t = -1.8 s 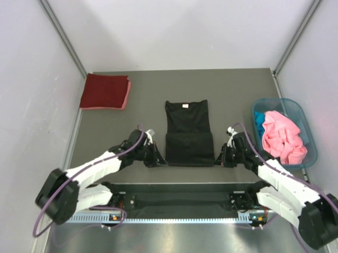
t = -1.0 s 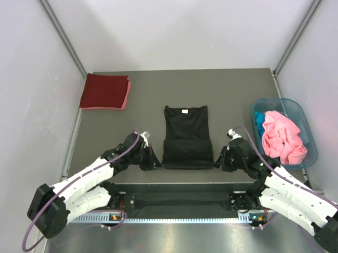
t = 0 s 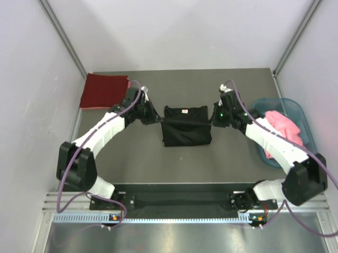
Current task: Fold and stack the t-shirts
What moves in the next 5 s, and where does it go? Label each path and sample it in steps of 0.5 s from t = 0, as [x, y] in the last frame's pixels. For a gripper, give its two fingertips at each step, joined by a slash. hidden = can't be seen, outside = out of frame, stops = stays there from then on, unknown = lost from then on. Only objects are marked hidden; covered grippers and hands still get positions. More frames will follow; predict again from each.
black t-shirt: [186, 126] [186, 122] [186, 119] stops
robot's left gripper: [162, 120]/[162, 120] [168, 102]/[168, 102] [167, 101]/[167, 101] [161, 99]/[165, 97] [165, 121]/[168, 119] [158, 121]/[162, 119] [167, 124]/[170, 122] [162, 133]/[166, 131] [162, 113]/[166, 112] [168, 111]/[171, 109] [160, 103]/[165, 100]
robot's right gripper: [210, 122]/[210, 122] [206, 108]/[206, 108] [207, 105]/[207, 105] [206, 106]/[210, 107] [200, 117]/[203, 118] [202, 117]/[205, 118] [200, 100]/[203, 101] [206, 102]/[209, 103] [211, 103]/[215, 105] [205, 129]/[208, 130] [207, 133]/[211, 134]

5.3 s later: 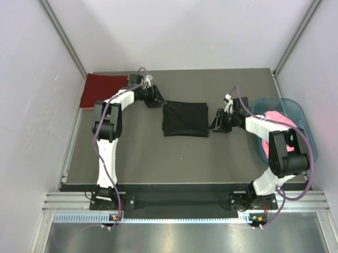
black t-shirt: [185, 119] [185, 119] [185, 119] [176, 118] [155, 111] [131, 102] [116, 85] [109, 85] [108, 89] stops
robot's left gripper: [162, 106]/[167, 103] [165, 107]/[169, 105] [169, 109]/[171, 108] [159, 111]/[159, 111] [137, 98]/[137, 98] [117, 88]/[117, 88] [106, 68]/[106, 68] [93, 71]/[93, 71] [85, 83]/[95, 82] [86, 89]/[96, 83] [88, 104]/[91, 94]
robot's right gripper: [208, 129]/[212, 131] [209, 129]/[213, 130] [209, 130]/[214, 132] [210, 128]/[214, 129] [210, 126]/[215, 127] [210, 126]/[215, 127] [210, 125]/[215, 126] stops

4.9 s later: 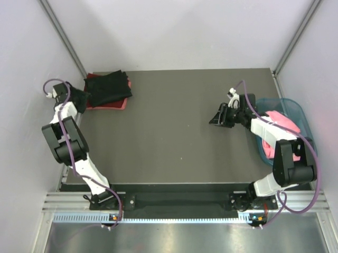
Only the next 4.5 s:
robot's left gripper: [86, 105]/[90, 96] [93, 104]/[94, 95] [92, 111]/[93, 101] [95, 110]/[97, 101] [90, 102]/[90, 102] [83, 103]/[83, 103] [79, 110]/[82, 104] [98, 109]/[104, 103] [155, 113]/[168, 114] [151, 112]/[164, 115]
robot's right gripper: [210, 123]/[214, 124] [210, 122]/[214, 124] [210, 122]/[215, 123] [210, 122]/[215, 123] [211, 122]/[216, 123] [211, 122]/[216, 123] [211, 122]/[216, 123] [212, 118]/[225, 121] [220, 115]/[234, 115] [225, 116]/[240, 116]

